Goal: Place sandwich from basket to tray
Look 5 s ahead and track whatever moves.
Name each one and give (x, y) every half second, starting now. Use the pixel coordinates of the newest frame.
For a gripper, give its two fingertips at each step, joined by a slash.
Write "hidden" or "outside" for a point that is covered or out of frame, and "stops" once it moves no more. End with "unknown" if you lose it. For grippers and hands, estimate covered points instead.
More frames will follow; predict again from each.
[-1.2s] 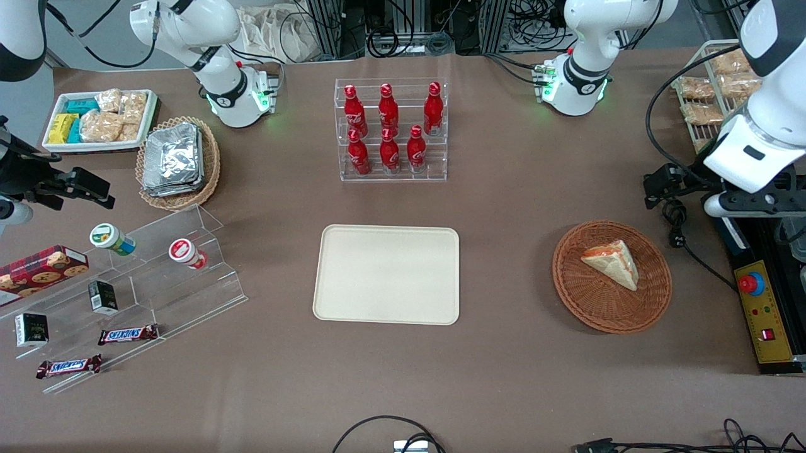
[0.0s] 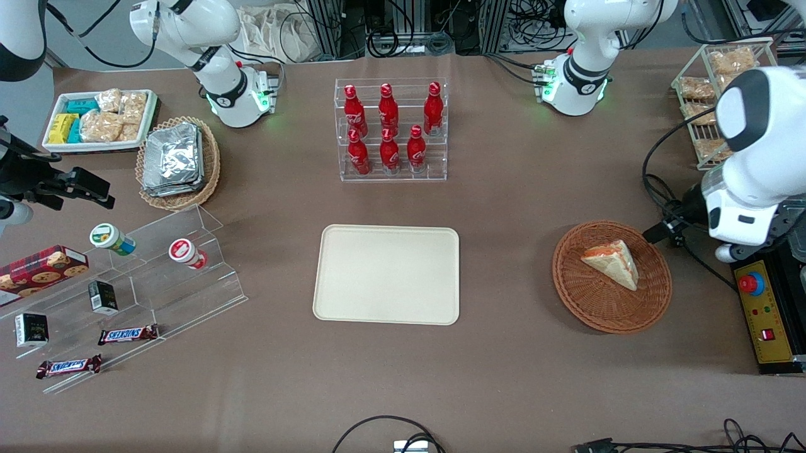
wrapped triangular sandwich: (612, 263) (612, 263) (612, 263) (612, 265) (618, 262) (612, 239) (547, 238) (478, 256) (444, 270) (439, 274) (437, 274)
gripper: (648, 237)/(681, 216) (618, 255)/(641, 232) (608, 267)/(629, 243) (608, 266)/(620, 252) (617, 258)/(623, 251) (613, 226)/(619, 223) (545, 210)/(552, 210) (473, 230)/(479, 231) (446, 248)/(451, 249) (440, 257)/(445, 258) (427, 258)/(451, 263)

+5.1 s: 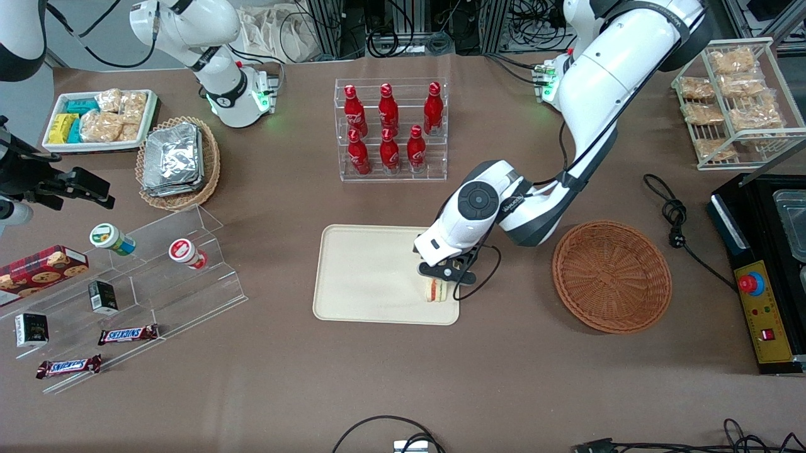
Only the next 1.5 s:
gripper: (424, 257)/(454, 263) (447, 260)/(485, 265) (522, 254)/(565, 256) (615, 230)/(664, 234)

